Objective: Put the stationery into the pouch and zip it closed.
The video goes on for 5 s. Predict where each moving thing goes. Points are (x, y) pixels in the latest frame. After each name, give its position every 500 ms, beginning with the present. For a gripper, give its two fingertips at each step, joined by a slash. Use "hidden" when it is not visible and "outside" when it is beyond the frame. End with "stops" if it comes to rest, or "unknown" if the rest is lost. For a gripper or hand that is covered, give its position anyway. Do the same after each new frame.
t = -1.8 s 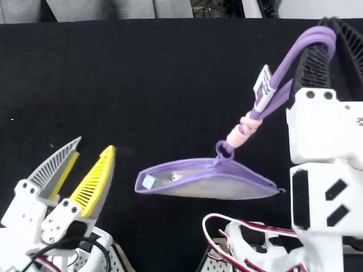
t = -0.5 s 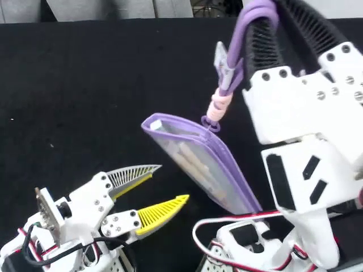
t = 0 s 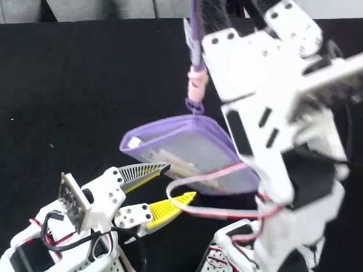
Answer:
purple mesh zipper pouch: (192, 155) (187, 133) (174, 128) (166, 135) (177, 143) (193, 146) (200, 165) (204, 202) (206, 219) (220, 194) (218, 165)
left gripper: (170, 164)/(197, 192) (157, 156)/(185, 182) (153, 151)/(185, 177) (170, 147)/(200, 169) (168, 141)/(193, 156) (158, 138)/(182, 150) (156, 140)/(181, 150) (153, 140)/(177, 149) (151, 142)/(175, 150) stops
right gripper: (207, 0)/(218, 0) outside outside (143, 0)/(153, 0) (175, 0)/(186, 0) (223, 0)/(236, 0) outside outside (319, 164)/(332, 163) (306, 68)/(317, 68) (296, 0)/(306, 0)

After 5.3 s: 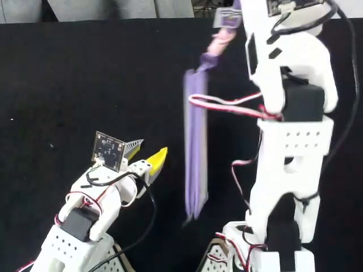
purple mesh zipper pouch: (196, 143) (219, 143) (205, 145) (206, 149) (206, 143) (207, 141) (199, 146) (182, 154) (172, 157) (169, 154) (169, 152)
left gripper: (143, 139)/(167, 147) (143, 137)/(168, 144) (162, 145)/(187, 162) (180, 141)/(204, 157) (187, 133)/(202, 142) (185, 144)/(194, 150) (177, 156)/(184, 162) (165, 162)/(171, 168) (157, 161)/(162, 167) (154, 149)/(160, 155) (144, 142)/(150, 148)
right gripper: outside outside (243, 0)/(253, 0) (255, 8)/(265, 7) (263, 22)/(273, 20) (280, 85)/(291, 82) (300, 105)/(310, 102) (314, 74)/(323, 73) (318, 64)/(327, 63) (309, 84)/(316, 83) (298, 102)/(304, 101)

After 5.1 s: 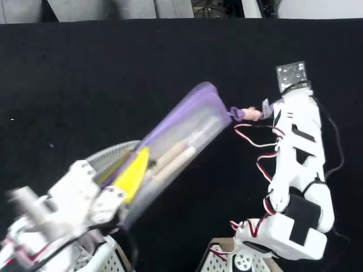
purple mesh zipper pouch: (169, 152) (163, 191) (166, 184) (178, 153) (195, 141) (211, 142) (212, 143) (192, 129) (181, 117) (211, 114) (203, 133)
left gripper: (141, 141)/(148, 147) (45, 166)/(55, 169) (111, 134)/(116, 137) (139, 130)/(143, 132) (145, 129)/(149, 132) (149, 129)/(153, 131) (151, 129)/(155, 131) (152, 128)/(155, 131) (152, 128)/(155, 130) (152, 128)/(155, 130) (147, 130)/(173, 142)
right gripper: (296, 106)/(302, 105) (293, 116)/(299, 115) (285, 78)/(292, 77) (244, 1)/(253, 0) (219, 4)/(230, 1) (201, 27)/(211, 23) (192, 49)/(201, 45) outside outside (250, 0)/(260, 0) (255, 0)/(265, 0)

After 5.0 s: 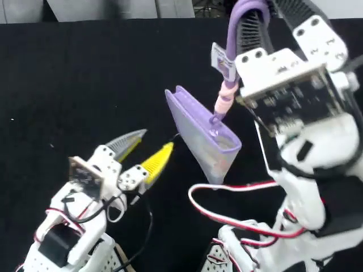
purple mesh zipper pouch: (203, 133) (204, 134) (205, 135) (203, 151) (201, 166) (205, 174) (214, 176) (222, 178) (215, 168) (204, 158) (180, 147)
left gripper: (147, 130)/(173, 142) (145, 135)/(171, 151) (144, 141)/(168, 159) (145, 142)/(169, 160) (146, 143)/(169, 162) (155, 153)/(177, 174) (170, 170)/(189, 193) (185, 187)/(201, 213) (176, 180)/(189, 195) (165, 172)/(174, 178) (139, 161)/(148, 166)
right gripper: (255, 0)/(265, 0) (284, 35)/(294, 33) (313, 69)/(322, 67) (330, 119)/(339, 118) (347, 169)/(356, 169) (349, 162)/(359, 163) (341, 118)/(351, 119) (332, 74)/(344, 74) (308, 70)/(319, 70) (290, 67)/(299, 67) (303, 59)/(312, 59)

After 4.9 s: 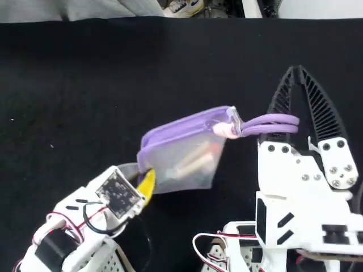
purple mesh zipper pouch: (185, 151) (159, 130) (155, 123) (158, 124) (159, 126) (201, 123) (263, 116) (265, 93) (190, 73) (139, 97) (123, 114)
left gripper: (145, 164)/(153, 169) (119, 149)/(127, 152) (117, 139)/(124, 144) (119, 136)/(125, 140) (120, 135)/(126, 140) (108, 134)/(113, 136) (101, 131)/(105, 133) stops
right gripper: (292, 66)/(301, 66) (347, 30)/(356, 30) (360, 26)/(362, 27) (360, 23)/(362, 24) (345, 32)/(352, 33) (359, 63)/(360, 65) (346, 52)/(351, 54) (221, 19)/(228, 17) (99, 0)/(108, 0) (51, 8)/(60, 7) (131, 57)/(145, 53)

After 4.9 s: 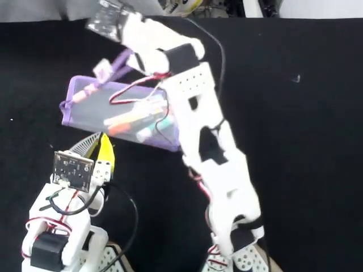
purple mesh zipper pouch: (123, 113) (123, 119) (125, 115) (129, 121) (135, 125) stops
left gripper: (102, 131)/(105, 133) (102, 131)/(105, 133) (102, 131)/(105, 133) (102, 131)/(105, 133) (103, 132)/(107, 134) (103, 132)/(107, 134) (103, 132)/(107, 134) (92, 134)/(96, 136) (60, 148)/(64, 148) (62, 160)/(66, 160) (65, 169)/(69, 169)
right gripper: (126, 41)/(136, 37) (148, 107)/(172, 103) (145, 82)/(172, 73) (165, 118)/(187, 106) (184, 137)/(199, 114) (181, 135)/(193, 109) (159, 96)/(181, 77) (232, 41)/(249, 32) (323, 19)/(335, 19) (320, 71)/(329, 72) (312, 117)/(320, 118)

